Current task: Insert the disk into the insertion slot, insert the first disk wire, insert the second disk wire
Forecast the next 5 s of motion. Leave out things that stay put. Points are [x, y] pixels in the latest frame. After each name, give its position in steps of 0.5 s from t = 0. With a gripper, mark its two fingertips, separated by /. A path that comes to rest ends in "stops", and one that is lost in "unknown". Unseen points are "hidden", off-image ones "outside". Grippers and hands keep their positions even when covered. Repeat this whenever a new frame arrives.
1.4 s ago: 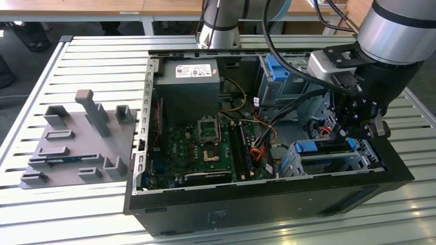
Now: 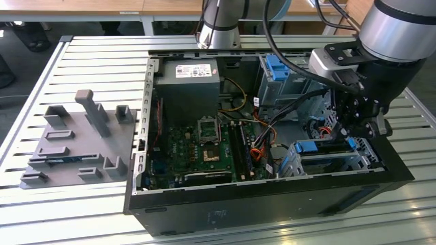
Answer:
gripper: [338, 137]/[338, 137] [339, 135]/[339, 135] [337, 134]/[337, 135] [333, 134]/[333, 134] [330, 134]/[330, 134] [330, 131]/[331, 131] [328, 131]/[328, 131] [326, 130]/[326, 130] [325, 129]/[325, 129] [322, 126]/[323, 126] [321, 124]/[321, 124]

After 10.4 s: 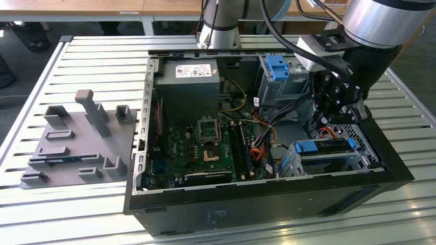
gripper: [316, 124]/[317, 126] [316, 124]/[317, 127] [315, 124]/[317, 126] [316, 126]/[318, 128] [317, 129]/[319, 131] [316, 127]/[318, 129] [316, 127]/[317, 130] [317, 130]/[318, 132] [318, 133]/[319, 135] stops

